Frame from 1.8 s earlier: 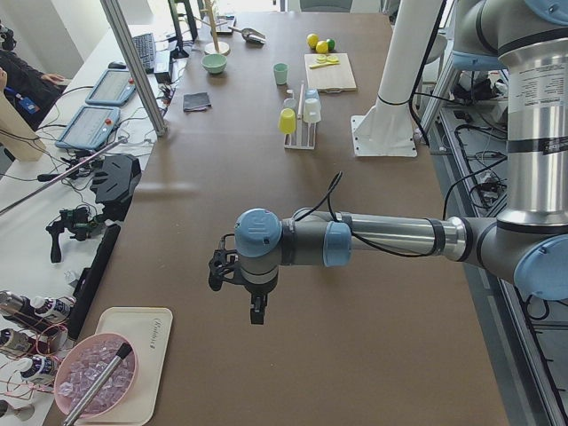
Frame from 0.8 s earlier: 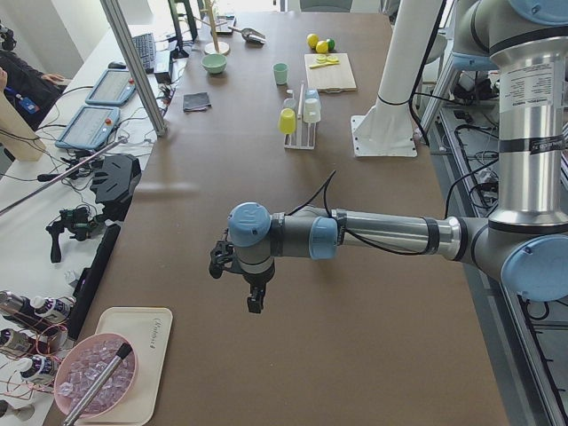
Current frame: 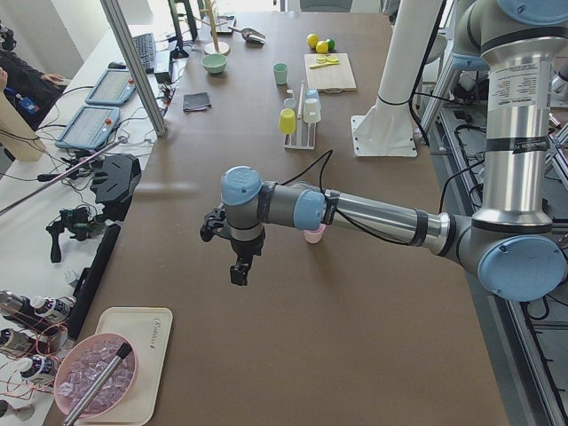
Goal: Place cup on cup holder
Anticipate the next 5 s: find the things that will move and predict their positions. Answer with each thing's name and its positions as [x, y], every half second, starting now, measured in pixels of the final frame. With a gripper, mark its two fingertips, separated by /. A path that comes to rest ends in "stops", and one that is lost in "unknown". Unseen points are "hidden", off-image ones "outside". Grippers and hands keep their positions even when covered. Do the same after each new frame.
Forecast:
robot's left gripper: [243, 282]/[257, 255] [242, 256]/[260, 236] [246, 229]/[267, 215] [263, 214]/[286, 206] [286, 208]/[311, 203] [295, 211]/[320, 206] [296, 214]/[321, 210] [295, 219]/[319, 216] [298, 220]/[322, 218] [298, 227]/[322, 224] [299, 234]/[323, 231]

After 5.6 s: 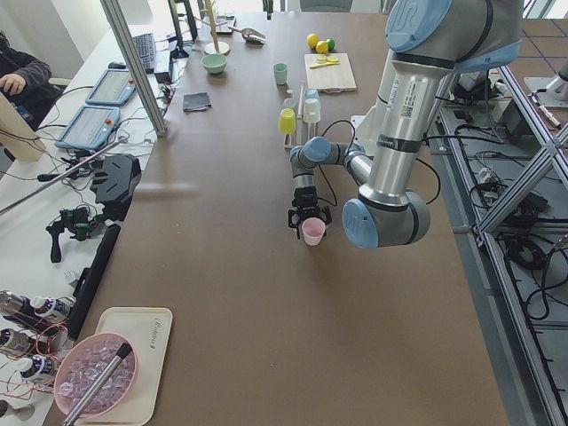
pink cup: [313, 231] [314, 231] [314, 232] [314, 232] [313, 230] [312, 229] [303, 223] [284, 209] [262, 192] [252, 179] [244, 167]
robot's left gripper: [300, 240]/[324, 237] [301, 243]/[325, 241] [302, 243]/[325, 241] [302, 244]/[325, 242] [302, 245]/[324, 243] [303, 243]/[322, 241] [295, 235]/[313, 234] [271, 224]/[290, 223] [248, 203]/[267, 203] [237, 186]/[255, 188] [228, 176]/[245, 178]
robot's right gripper: [270, 20]/[266, 13] [265, 40]/[260, 32] [270, 55]/[263, 45] [275, 63]/[267, 53] [269, 70]/[259, 61] [268, 73]/[257, 65] [273, 71]/[261, 65] [279, 74]/[267, 68] [283, 76]/[271, 71] [287, 77]/[276, 71] [289, 77]/[278, 71]

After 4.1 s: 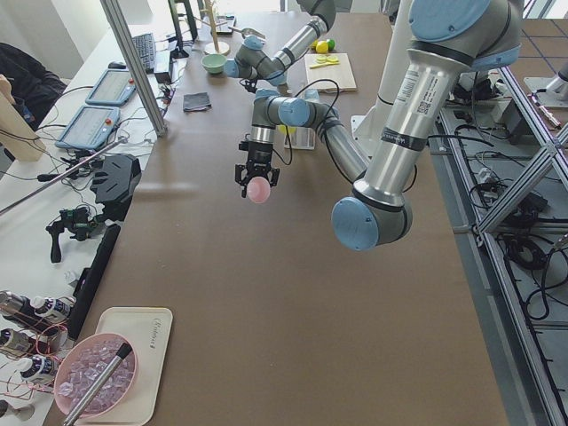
pink cup: [258, 189] [250, 177] [243, 164] [243, 148] [264, 121] [286, 109] [307, 100] [324, 93] [321, 98] [320, 101] [318, 102]
green cup: hidden hidden hidden hidden hidden hidden hidden [280, 65] [274, 65] [265, 64] [257, 63]
robot's left gripper: [245, 198]/[264, 200] [235, 185]/[253, 187] [226, 172]/[243, 174] [222, 145]/[238, 148] [250, 119]/[266, 122] [292, 97]/[308, 98] [311, 86]/[328, 85] [313, 91]/[330, 90] [312, 96]/[328, 95] [309, 97]/[325, 97] [307, 98]/[323, 98]
robot's right gripper: [284, 76]/[272, 71] [288, 77]/[276, 72] [289, 77]/[278, 71] [291, 76]/[279, 71] [292, 75]/[281, 70] [291, 71]/[281, 68] [291, 65]/[281, 62] [289, 63]/[278, 60] [284, 65]/[273, 63] [273, 67]/[262, 65] [266, 66]/[254, 64]

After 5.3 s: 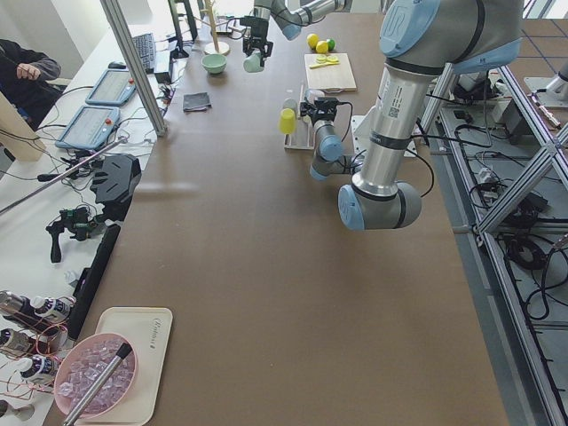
pink cup: [316, 103] [316, 104] [315, 104] hidden hidden hidden hidden hidden hidden [312, 122] [312, 122]
green cup: [253, 62] [254, 63] [255, 64] [261, 67] [272, 72] [282, 78] [285, 81] [287, 83] [287, 83] [287, 83] [289, 92]
robot's left gripper: [306, 98]/[322, 99] [305, 100]/[320, 101] [304, 101]/[320, 101] [304, 101]/[321, 101] [302, 102]/[323, 102] [302, 99]/[322, 99] [295, 90]/[316, 90] [284, 100]/[305, 101] [264, 138]/[285, 136] [255, 180]/[275, 177] [244, 206]/[264, 200]
robot's right gripper: [262, 67]/[250, 64] [257, 72]/[245, 70] [262, 67]/[249, 65] [264, 69]/[251, 67] [280, 78]/[266, 77] [290, 81]/[276, 80] [294, 86]/[280, 85] [294, 87]/[281, 87] [294, 88]/[281, 87] [295, 87]/[281, 86] [298, 83]/[279, 81]

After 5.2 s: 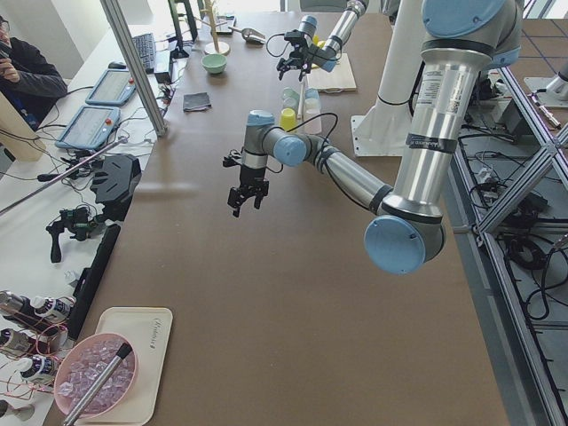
robot's left gripper: [237, 217]/[256, 209] [235, 258]/[248, 239] [259, 299]/[261, 269] [266, 317]/[273, 283] [264, 317]/[273, 284] [261, 317]/[271, 284] [263, 314]/[270, 280] [260, 313]/[268, 279] [263, 316]/[269, 282] [264, 324]/[273, 290] [264, 320]/[272, 286]
robot's right gripper: [299, 80]/[280, 79] [302, 61]/[284, 61] [298, 43]/[283, 43] [288, 34]/[280, 31] [285, 20]/[284, 13] [294, 13]/[296, 6] stops

